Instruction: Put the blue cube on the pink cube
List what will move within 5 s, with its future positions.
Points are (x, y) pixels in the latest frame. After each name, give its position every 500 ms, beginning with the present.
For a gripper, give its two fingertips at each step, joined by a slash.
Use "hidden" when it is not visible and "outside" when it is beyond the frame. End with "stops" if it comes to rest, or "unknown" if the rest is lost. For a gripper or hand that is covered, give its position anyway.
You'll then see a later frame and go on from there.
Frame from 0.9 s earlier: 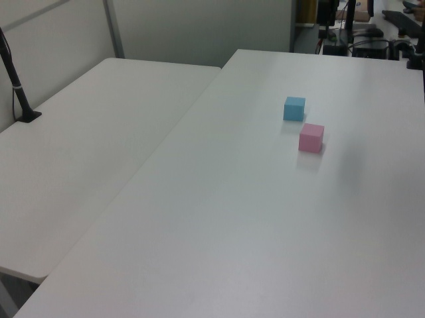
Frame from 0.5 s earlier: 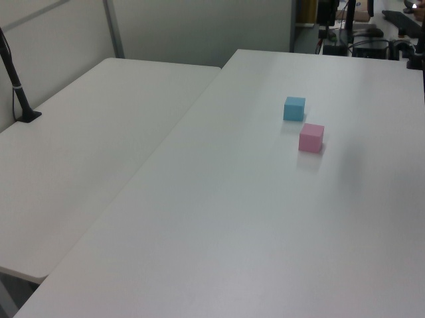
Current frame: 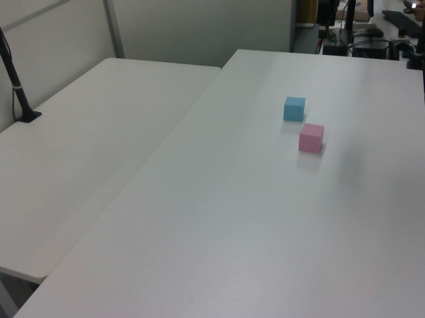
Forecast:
blue cube: (294, 109) (294, 109) (294, 109) (294, 109) (294, 109) (294, 109) (294, 109) (296, 105) (312, 88) (318, 105) (314, 116)
gripper: (331, 26)/(323, 38) (331, 26)/(324, 38) (335, 26)/(333, 37) (320, 43)/(316, 55) (306, 74)/(301, 86) (299, 91)/(293, 103) (300, 98)/(295, 109) (299, 100)/(294, 107) (317, 79)/(314, 86) (321, 98)/(317, 106) (318, 108)/(314, 116)

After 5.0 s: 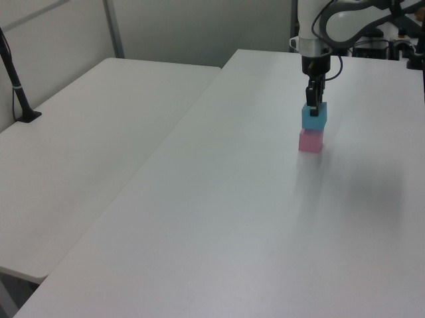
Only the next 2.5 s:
gripper: (318, 108)/(315, 116) (318, 108)/(313, 119) (319, 98)/(311, 112) (339, 48)/(328, 60) (338, 34)/(330, 45) (335, 35)/(328, 46)

